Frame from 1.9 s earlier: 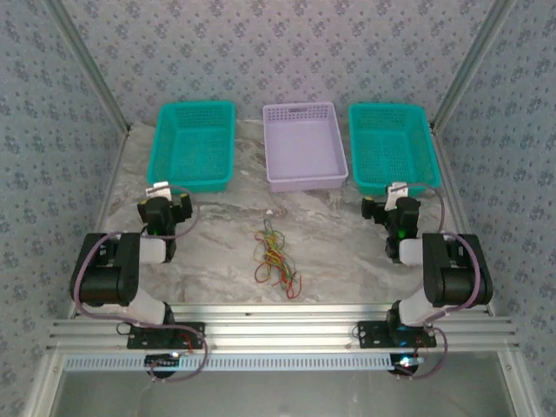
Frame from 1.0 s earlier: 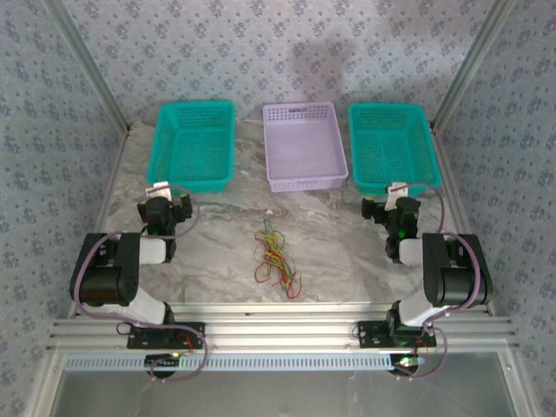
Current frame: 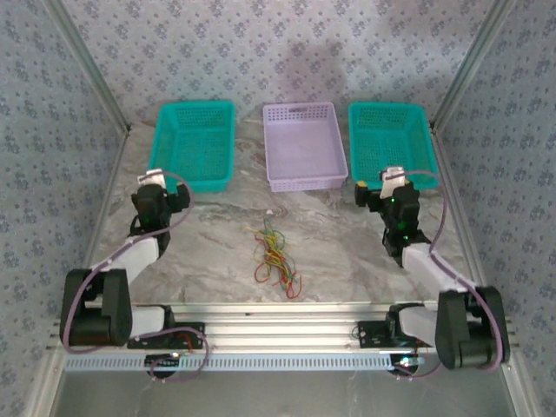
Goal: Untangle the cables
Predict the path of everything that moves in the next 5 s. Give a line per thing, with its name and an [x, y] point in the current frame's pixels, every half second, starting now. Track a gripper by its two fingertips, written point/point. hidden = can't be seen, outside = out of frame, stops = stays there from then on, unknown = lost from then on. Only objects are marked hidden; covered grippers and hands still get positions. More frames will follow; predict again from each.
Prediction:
yellow cable: [275, 253] [275, 253] [275, 253] [275, 253] [275, 253] [275, 253] [275, 253] [275, 253] [276, 252] [281, 248] [285, 245]
robot's left gripper: [147, 192]/[177, 185] [147, 189]/[174, 173] [148, 200]/[172, 181] [163, 211]/[191, 197] [173, 218]/[201, 207] [187, 234]/[215, 222] [202, 245]/[230, 237] [220, 256]/[248, 252] [238, 261]/[267, 261] [251, 258]/[280, 259] [258, 257]/[283, 257]
robot's right gripper: [362, 183]/[394, 181] [361, 167]/[389, 170] [333, 190]/[362, 189] [312, 214]/[342, 207] [298, 233]/[325, 225] [285, 251]/[302, 246] [278, 249]/[291, 246] [282, 247]/[290, 244] [287, 247]/[288, 247] [294, 238]/[294, 238] [301, 225]/[302, 225]

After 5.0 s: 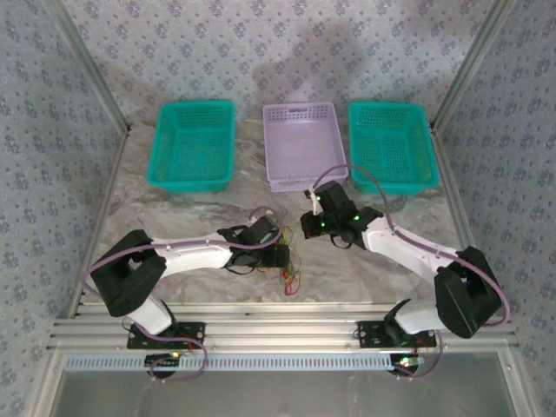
yellow cable: [281, 242] [283, 236] [286, 234] [287, 230] [283, 227] [274, 222] [266, 216] [257, 221] [255, 227] [262, 228] [270, 223]
red cable: [282, 268] [280, 266] [277, 264] [277, 263] [271, 259] [253, 251] [235, 243] [219, 246] [212, 248] [226, 239] [233, 236]
red cable: [281, 260] [281, 255] [280, 253] [280, 251] [278, 245] [273, 230] [267, 214] [302, 210] [331, 208] stops
green cable: [284, 246] [288, 242] [291, 239] [292, 235] [290, 231] [285, 225] [280, 220] [338, 237] [370, 258] [341, 263] [338, 262]
yellow cable: [285, 245] [288, 238] [292, 231] [295, 224] [299, 216] [310, 208] [322, 200] [373, 220] [387, 242] [338, 246] [331, 245]
green cable: [284, 260] [284, 258] [285, 257] [286, 255] [282, 250] [266, 240] [250, 230] hidden hidden hidden hidden
robot's left gripper: [258, 258]/[283, 257] [256, 258]/[279, 257] [260, 257]/[277, 257] [266, 254]/[278, 254] [264, 251]/[268, 251] [246, 233]/[247, 233] [228, 228]/[228, 227] [203, 237]/[204, 237] [207, 237]/[207, 237] [224, 226]/[224, 226] [231, 227]/[231, 227]
robot's right gripper: [304, 223]/[304, 222] [316, 204]/[316, 204] [320, 187]/[320, 187] [327, 175]/[327, 175] [334, 170]/[334, 169] [377, 165]/[377, 165] [405, 179]/[405, 179] [435, 180]/[436, 181] [389, 189]/[389, 189] [344, 200]/[344, 200] [306, 213]/[316, 213]

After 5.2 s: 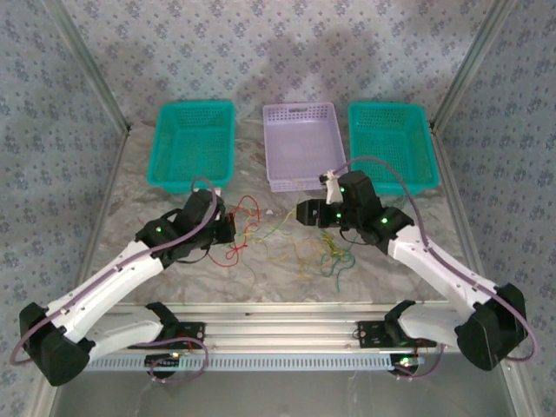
yellow cable: [275, 221] [269, 219] [284, 213] [308, 204] [320, 198] [332, 192] [330, 186] [334, 173] [344, 157] [338, 154] [326, 153]
red cable: [235, 236] [237, 233] [236, 233] [243, 235] [259, 238] [296, 248] [292, 249] [290, 248] [297, 243] [291, 261] [284, 289]
robot's left gripper: [231, 226]/[232, 226] [237, 222]/[237, 222] [233, 223]/[233, 223] [240, 222]/[241, 222] [237, 225]/[244, 225] [227, 233]/[244, 233] [265, 247]/[283, 250] [275, 254]/[287, 258] [270, 252]/[276, 254] [251, 244]/[270, 247] [263, 254]/[281, 257]
robot's right gripper: [296, 212]/[308, 212] [274, 220]/[282, 219] [298, 207]/[298, 207] [342, 197]/[342, 197] [350, 191]/[350, 191] [348, 183]/[348, 183] [343, 171]/[343, 171] [342, 168]/[342, 168] [360, 144]/[361, 144] [357, 143]/[357, 143] [349, 141]/[349, 141]

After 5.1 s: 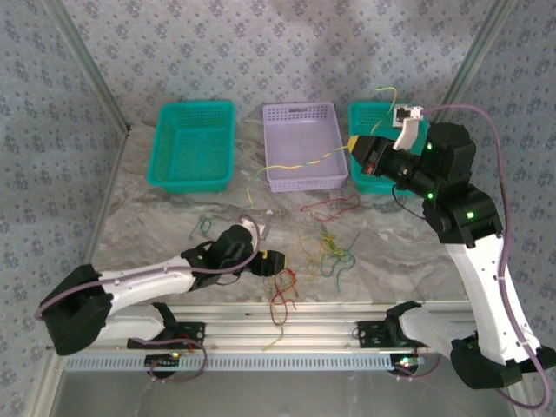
yellow cable: [323, 153] [340, 152] [361, 147] [382, 142] [357, 135] [321, 129] [304, 151] stops
red cable: [282, 295] [281, 300] [272, 272] [263, 244] [255, 236] [247, 235] [250, 222] [250, 217] [251, 212] [253, 207] [259, 202]
robot's left gripper: [267, 255]/[284, 259] [281, 273]/[295, 279] [280, 258]/[280, 258] [250, 216]/[251, 216] [232, 212]/[233, 213] [231, 210]/[232, 210] [235, 197]/[236, 197] [233, 192]/[234, 192] [230, 191]/[231, 191] stops
robot's right gripper: [352, 141]/[352, 141] [365, 143]/[365, 143] [371, 144]/[371, 144] [407, 140]/[408, 140] [410, 123]/[411, 123] [342, 110]/[343, 110] [310, 124]/[329, 127] [300, 136]/[322, 136] [267, 234]/[283, 226] [259, 235]/[269, 231] [286, 210]/[286, 210]

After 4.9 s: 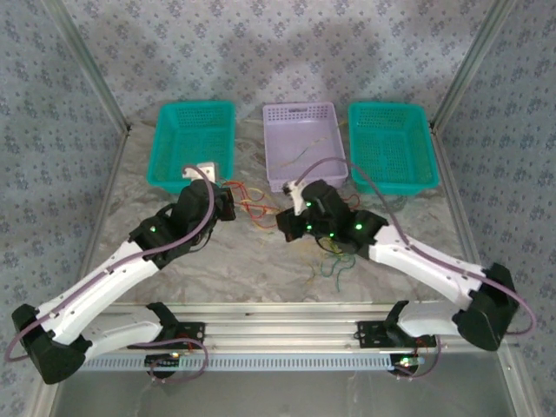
red cable: [255, 203] [275, 194] [300, 179] [334, 138] [374, 123] [391, 141] [390, 162] stops
robot's left gripper: [225, 190]/[226, 190] [230, 192]/[237, 192] [216, 202]/[234, 201] [226, 213]/[245, 212] [226, 220]/[246, 220] [227, 222]/[247, 222] [226, 222]/[246, 222] [220, 222]/[243, 223] [214, 222]/[243, 223] stops
robot's right gripper: [277, 218]/[278, 218] [312, 201]/[312, 201] [328, 181]/[328, 181] [346, 139]/[346, 139] [406, 120]/[406, 120] [404, 131]/[409, 134] [368, 114]/[392, 121] [299, 136]/[323, 139] [301, 144]/[324, 149] [306, 138]/[325, 145] [307, 146]/[317, 151]

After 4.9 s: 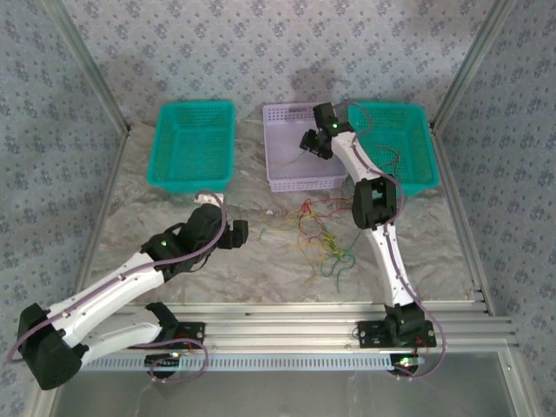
yellow cable: [304, 151] [304, 149] [302, 139] [298, 129] [297, 127] [284, 130] [291, 141] [298, 148] stops
robot's left gripper: [212, 223]/[241, 224] [212, 223]/[241, 224] [210, 222]/[240, 223] [208, 223]/[237, 224] [204, 214]/[234, 213] [205, 214]/[234, 212] [204, 219]/[233, 217] [203, 220]/[232, 218] [203, 222]/[231, 220] [202, 223]/[231, 220] [219, 232]/[247, 231]
robot's right gripper: [306, 146]/[319, 151] [303, 143]/[303, 143] [307, 119]/[307, 119] [287, 130]/[288, 130] [294, 125]/[294, 125] [283, 133]/[284, 133] [293, 152]/[293, 152] [295, 171]/[295, 171] [282, 150]/[300, 146] [287, 161]/[308, 154] [312, 232]/[331, 225]

